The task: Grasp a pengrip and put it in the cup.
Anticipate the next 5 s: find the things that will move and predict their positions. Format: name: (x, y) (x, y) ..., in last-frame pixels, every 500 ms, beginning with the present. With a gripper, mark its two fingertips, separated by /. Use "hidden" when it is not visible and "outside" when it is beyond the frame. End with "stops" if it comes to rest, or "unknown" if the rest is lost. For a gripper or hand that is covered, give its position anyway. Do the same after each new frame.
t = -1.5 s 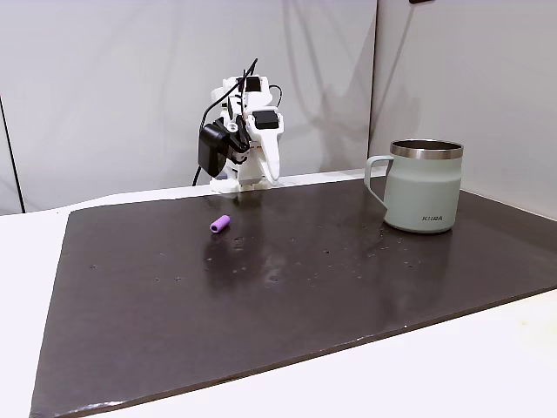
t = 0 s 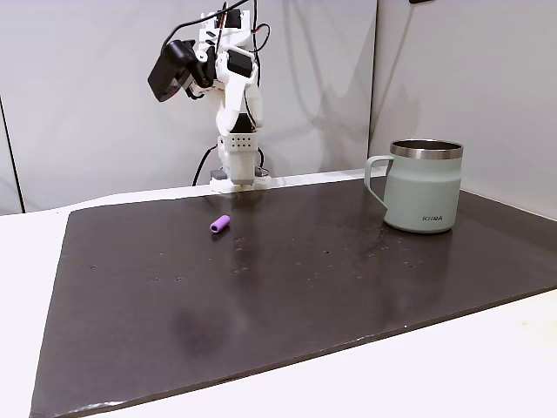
purple pen grip: (220, 224) (220, 224) (220, 224) (220, 224) (216, 222) (218, 207) (283, 164) (355, 141) (404, 126) (424, 112) hidden
white robot gripper: (221, 132)/(225, 134) (200, 174)/(212, 177) (197, 208)/(221, 211) (211, 223)/(245, 227) (208, 224)/(234, 226) (212, 211)/(226, 210) (276, 166)/(292, 165) (349, 143)/(363, 141) (398, 129)/(413, 127) (418, 114)/(433, 111) (420, 129)/(460, 112)

